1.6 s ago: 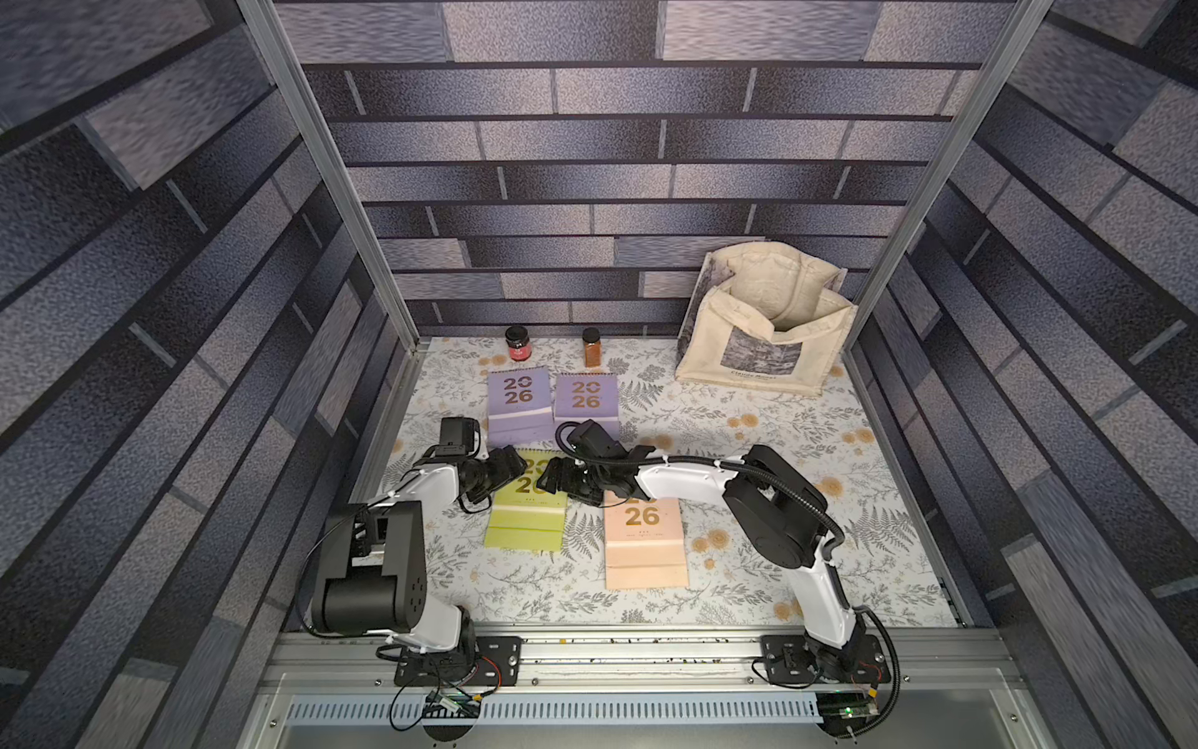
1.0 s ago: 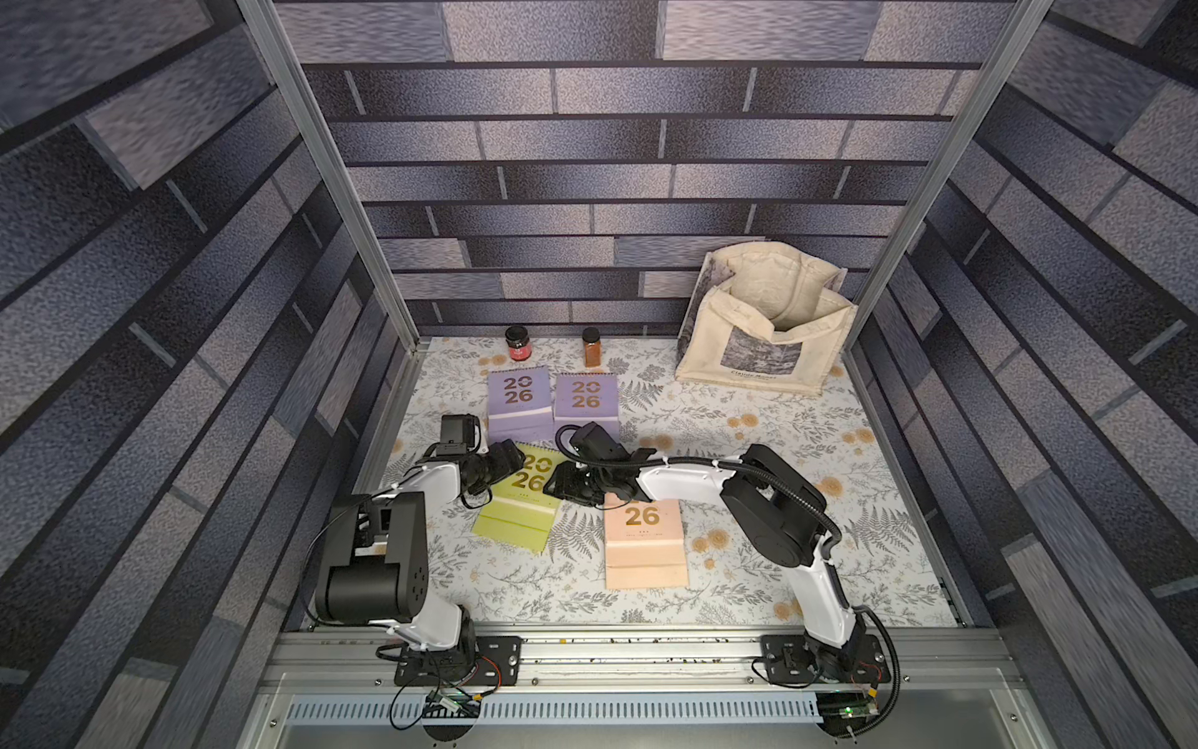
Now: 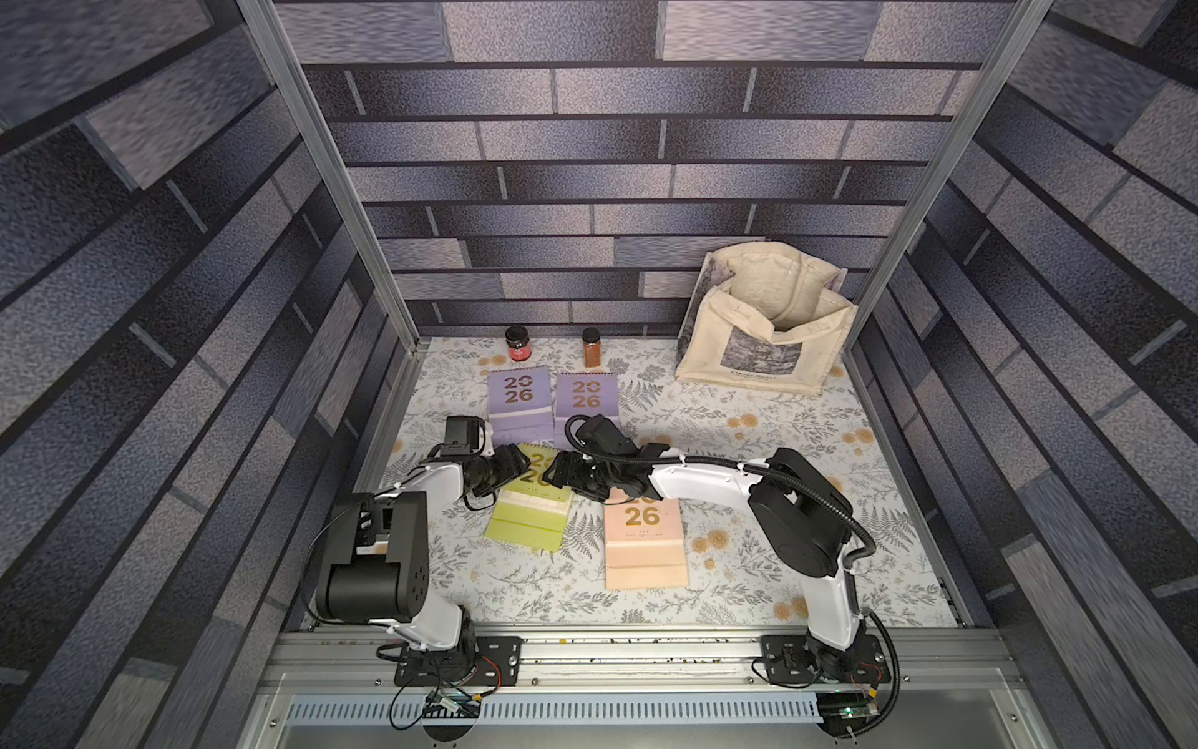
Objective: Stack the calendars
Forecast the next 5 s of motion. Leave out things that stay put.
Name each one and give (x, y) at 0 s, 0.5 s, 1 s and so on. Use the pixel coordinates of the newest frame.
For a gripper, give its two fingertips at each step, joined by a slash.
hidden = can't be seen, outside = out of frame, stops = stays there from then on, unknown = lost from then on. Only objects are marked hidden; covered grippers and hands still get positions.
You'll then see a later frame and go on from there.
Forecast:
yellow-green 2026 calendar: (532, 496) (533, 496) (532, 496) (528, 494) (533, 486) (537, 480) (541, 479) (547, 482) (552, 484) (553, 477) (554, 470)
robot's left gripper: (506, 477)/(530, 463) (506, 478)/(530, 463) (506, 477)/(529, 464) (500, 474)/(522, 461) (503, 464)/(524, 451) (512, 447)/(530, 436) (513, 450)/(532, 439) (510, 489)/(532, 475) (519, 490)/(541, 477) (516, 490)/(541, 475) (504, 474)/(537, 456)
robot's right gripper: (543, 478)/(571, 487) (552, 491)/(584, 504) (542, 483)/(571, 496) (548, 486)/(563, 493) (555, 488)/(566, 492) (557, 488)/(568, 492) (559, 475)/(574, 481) (557, 462)/(570, 468) (544, 459)/(553, 462) (546, 460)/(549, 462) (554, 443)/(557, 444)

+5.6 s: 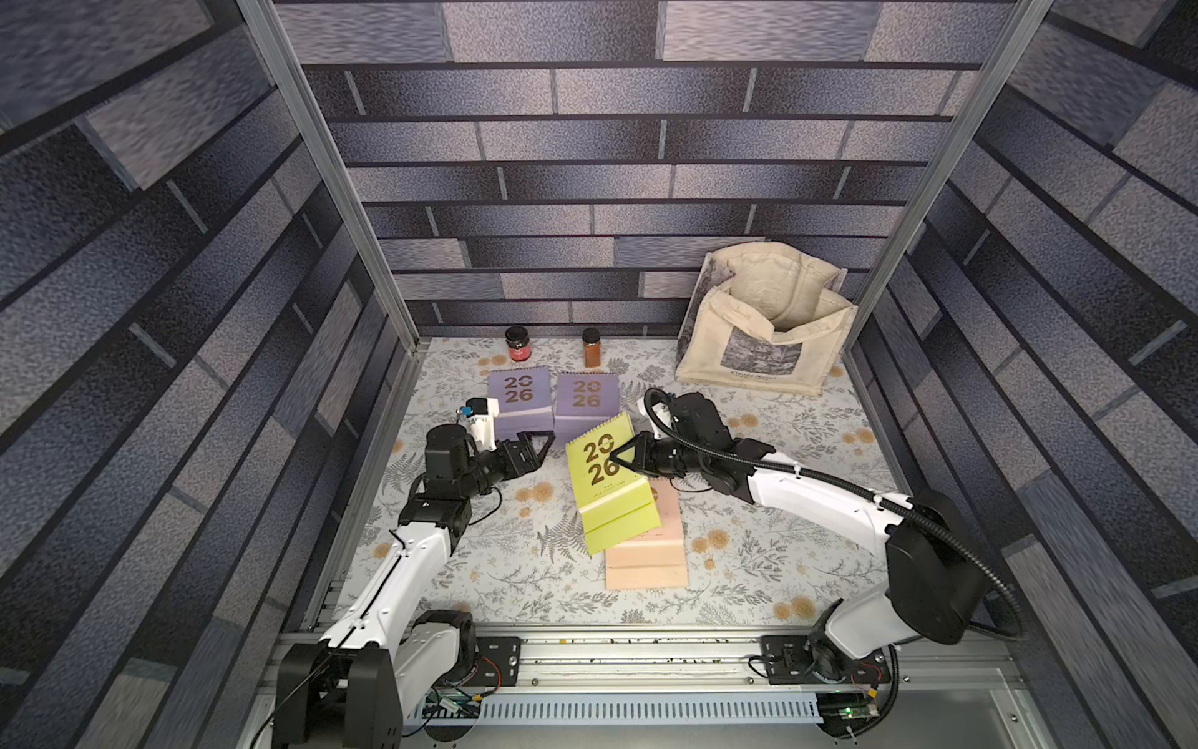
yellow-green 2026 calendar: (612, 483) (644, 504) (644, 509) (644, 515) (644, 518) (644, 520) stops
robot's left gripper: (525, 444)/(554, 435) (558, 460)/(587, 456) (571, 462)/(600, 460) (576, 462)/(604, 461) (578, 464)/(606, 463) (586, 469)/(613, 469) (607, 486)/(632, 488) (612, 489)/(638, 492) stops
robot's right gripper: (612, 455)/(615, 456) (646, 483)/(649, 484) (653, 488)/(655, 490) (650, 491)/(652, 492) (647, 494)/(649, 496) (648, 496)/(650, 498) (648, 497)/(650, 499) (648, 497)/(651, 499) (649, 497)/(652, 499) (651, 501)/(657, 505) (651, 504)/(665, 513)

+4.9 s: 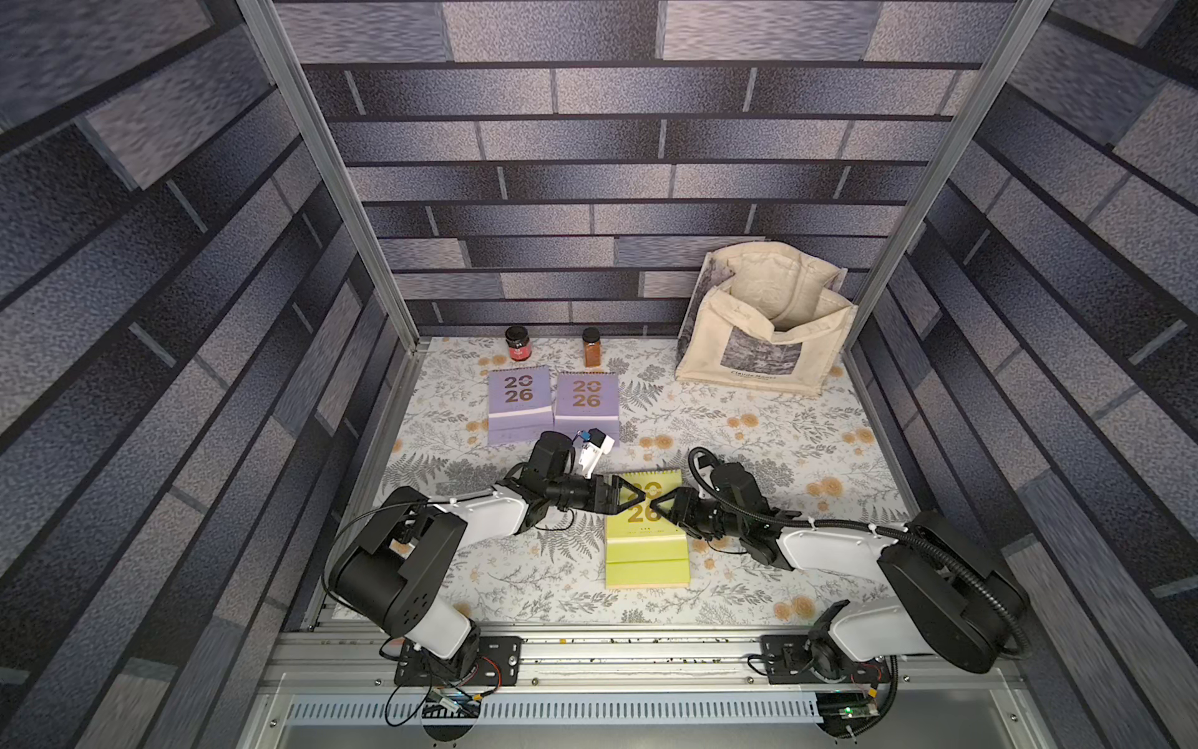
robot's left gripper: (618, 494)/(643, 497) (618, 494)/(643, 496) (617, 494)/(643, 496) (599, 476)/(630, 479) (588, 493)/(621, 493) (589, 493)/(622, 493) (591, 494)/(623, 494) (594, 497)/(625, 496) (601, 499)/(632, 497) (598, 498)/(630, 496) (584, 476)/(617, 477)
robot's right gripper: (651, 504)/(664, 514) (654, 499)/(679, 514) (658, 502)/(692, 517) (653, 491)/(690, 503) (648, 488)/(685, 499) (643, 488)/(681, 499) (643, 488)/(680, 499) (645, 489)/(683, 500) (640, 486)/(677, 497) (648, 482)/(687, 493) (661, 493)/(701, 504)

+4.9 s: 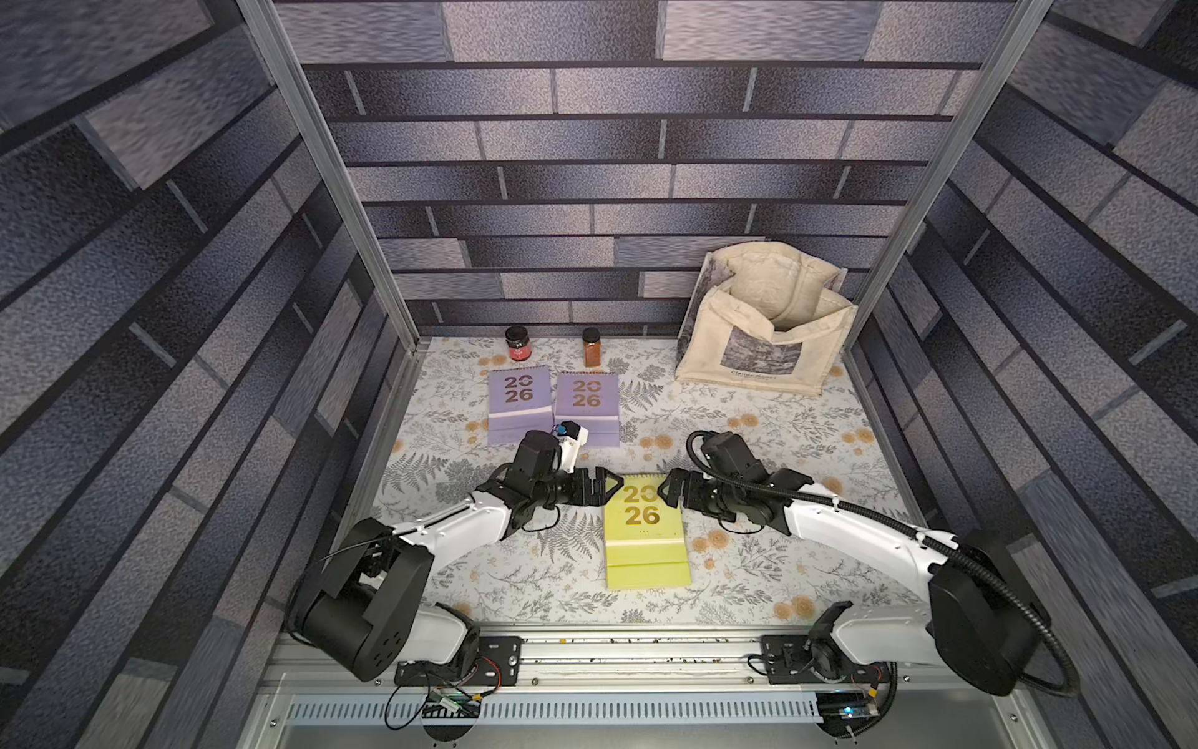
robot's left gripper: (588, 480)/(621, 482) (578, 447)/(612, 446) (550, 454)/(586, 450) (526, 459)/(563, 450) (523, 461)/(560, 451) (522, 463)/(559, 453) (522, 463)/(559, 453) (521, 461)/(558, 451) (507, 438)/(540, 421) (514, 404)/(543, 387) (537, 399)/(568, 387)
robot's right gripper: (659, 491)/(698, 502) (662, 510)/(706, 513) (606, 448)/(648, 443) (589, 452)/(626, 444) (588, 465)/(624, 458) (592, 480)/(629, 473) (590, 482)/(627, 474) (586, 461)/(624, 454) (594, 412)/(633, 411) (585, 385)/(621, 385) (591, 387)/(624, 390)

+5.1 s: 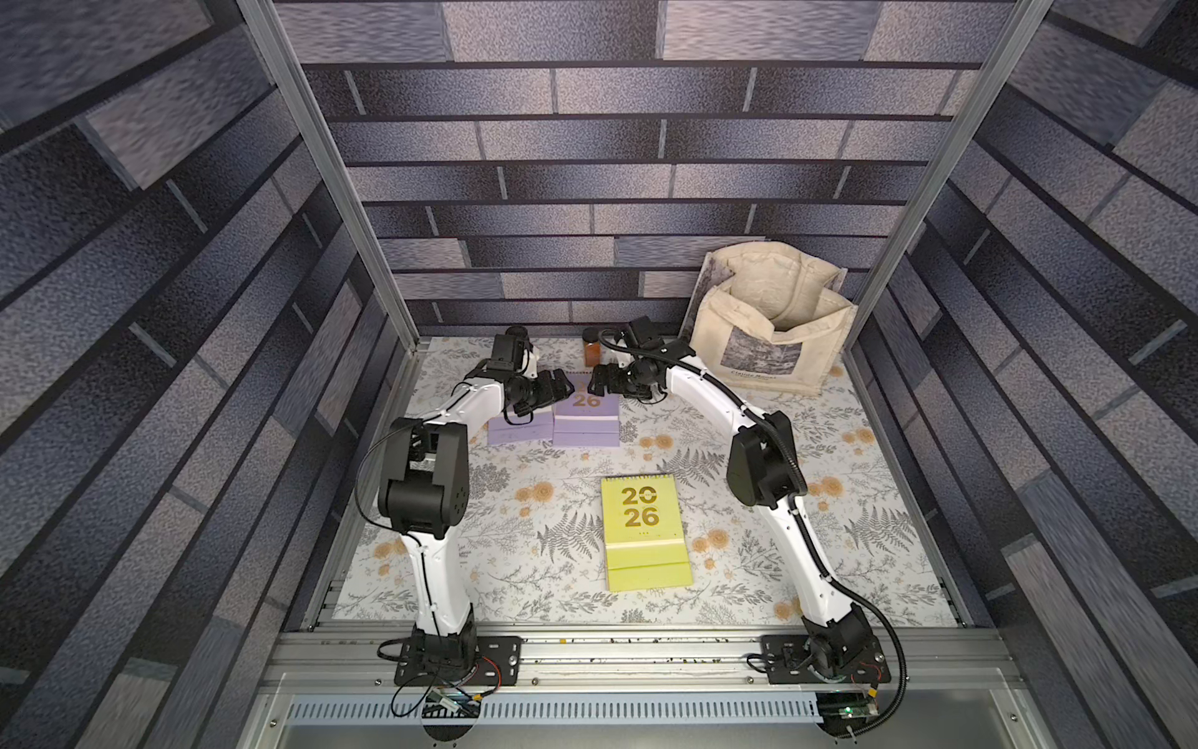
robot's left gripper: (541, 401)/(571, 389) (552, 392)/(581, 381) (559, 399)/(589, 388) (571, 401)/(601, 392) (569, 404)/(599, 395) (570, 405)/(600, 395) (576, 403)/(601, 392) (576, 402)/(599, 391) (584, 408)/(601, 399) (592, 417)/(599, 413) (595, 410)/(597, 408)
robot's right gripper: (592, 388)/(625, 392) (600, 407)/(633, 411) (599, 409)/(632, 413) (609, 405)/(642, 410) (625, 393)/(651, 399) (621, 401)/(645, 407) (617, 404)/(638, 410) (620, 407)/(635, 413) (618, 410)/(632, 415) (616, 413)/(631, 418) (623, 404)/(639, 410)

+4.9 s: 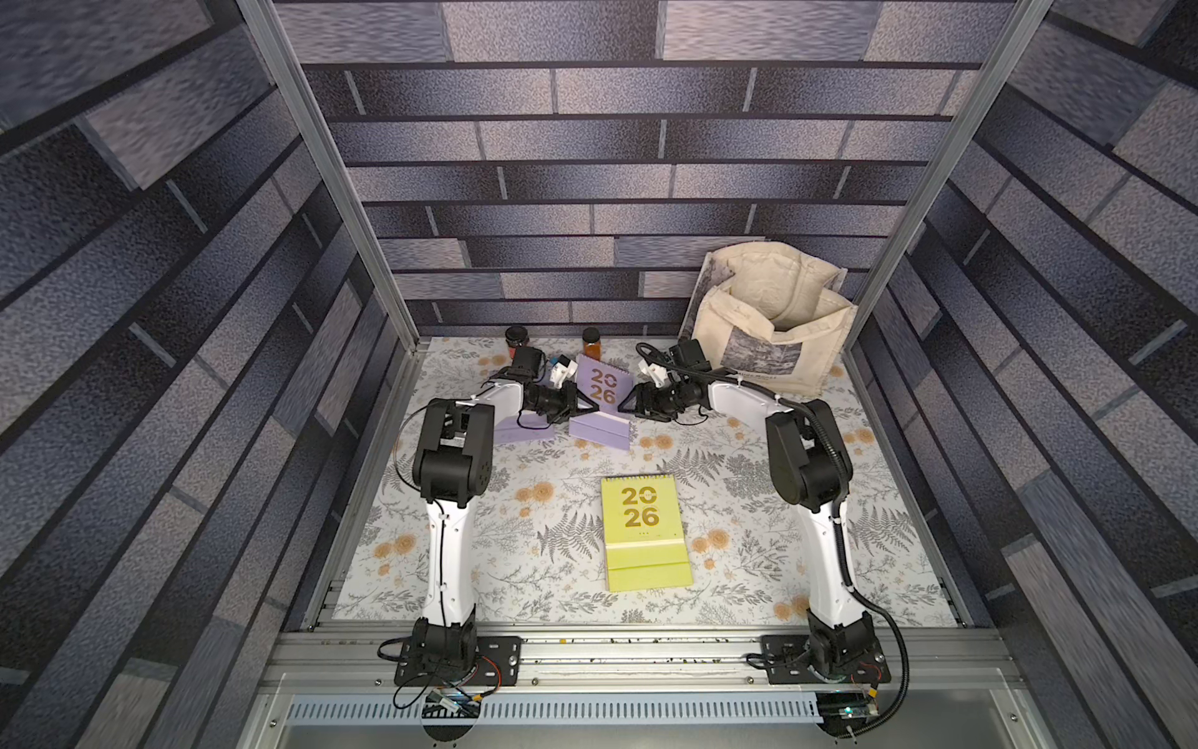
purple 2026 calendar: (603, 403) (612, 383) (627, 384) (634, 384) (632, 385) (638, 401) (652, 472) (654, 510) (649, 525) stops
robot's left gripper: (595, 409)/(597, 407) (602, 391)/(603, 389) (618, 395)/(619, 394) (628, 394)/(629, 393) (626, 389)/(629, 386) (611, 383)/(622, 379) (557, 394)/(589, 390) (545, 425)/(579, 420) (557, 434)/(588, 432) (566, 435)/(595, 436) (584, 453)/(612, 456)
robot's right gripper: (620, 408)/(636, 413) (646, 383)/(660, 392) (647, 378)/(657, 386) (646, 381)/(650, 384) (645, 377)/(646, 378) (651, 393)/(653, 394) (669, 454)/(672, 454) (667, 518)/(669, 519) (656, 517)/(658, 519) stops

